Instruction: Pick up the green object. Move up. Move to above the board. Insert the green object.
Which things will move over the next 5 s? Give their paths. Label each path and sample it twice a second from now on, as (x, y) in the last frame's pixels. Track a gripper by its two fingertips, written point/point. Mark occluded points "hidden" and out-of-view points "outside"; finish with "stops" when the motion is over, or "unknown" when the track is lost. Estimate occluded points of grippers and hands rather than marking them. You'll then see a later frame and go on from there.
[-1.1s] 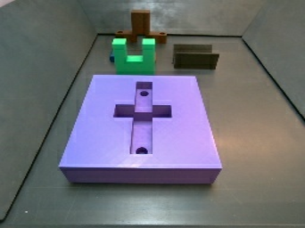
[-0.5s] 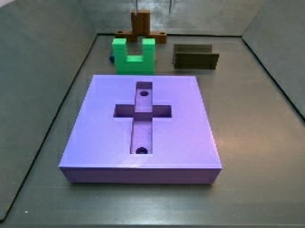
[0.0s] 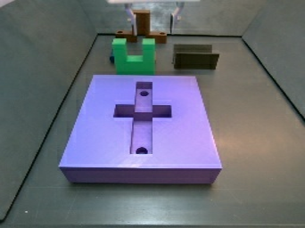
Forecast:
gripper: (171, 32)/(137, 34) (169, 49)/(137, 51) (168, 52)/(136, 53) (167, 55)/(135, 56) (167, 54)/(135, 54) (159, 54)/(145, 54) (160, 55)/(145, 55) (160, 56)/(146, 56) (160, 37)/(144, 38) outside outside

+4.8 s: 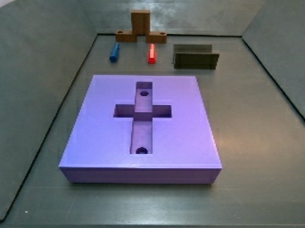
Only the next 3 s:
green U-shaped block: hidden hidden hidden (144, 13) (154, 64) (141, 84) (140, 92)
gripper: outside outside outside outside (192, 52)/(166, 52) (175, 75)/(152, 76) (173, 84)/(151, 85)

